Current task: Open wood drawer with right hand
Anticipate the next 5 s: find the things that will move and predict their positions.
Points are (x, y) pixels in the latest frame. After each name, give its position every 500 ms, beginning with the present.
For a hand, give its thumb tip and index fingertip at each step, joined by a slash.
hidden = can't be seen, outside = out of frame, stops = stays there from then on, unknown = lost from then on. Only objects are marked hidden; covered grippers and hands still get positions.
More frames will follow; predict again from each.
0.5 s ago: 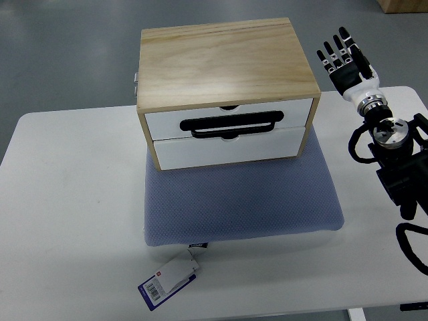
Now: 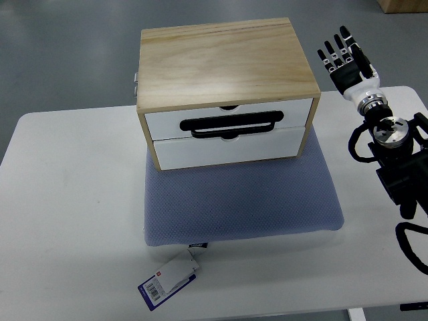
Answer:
white-fronted wooden drawer with black handle: (226, 96) (226, 96) (226, 96) (226, 96) (226, 96) (226, 96) (226, 96) (226, 97) (227, 101) (229, 113) (231, 131)
black and white five-fingered robot hand: (354, 45)/(342, 27) (298, 50)/(287, 24) (241, 55)/(231, 21) (185, 60)/(175, 18) (197, 102)/(187, 62) (209, 144)/(199, 105) (221, 164)/(210, 126) (233, 169)/(221, 132) (242, 175)/(229, 139) (239, 189)/(222, 155) (239, 207)/(223, 177)

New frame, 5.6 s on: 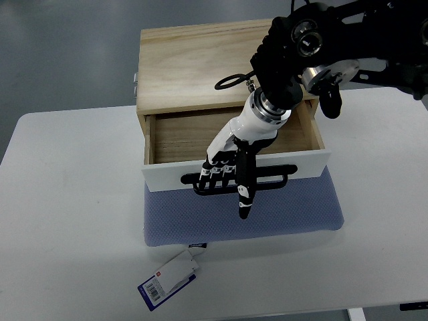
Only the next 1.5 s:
robot's right hand: (225, 205) (211, 198) outside outside

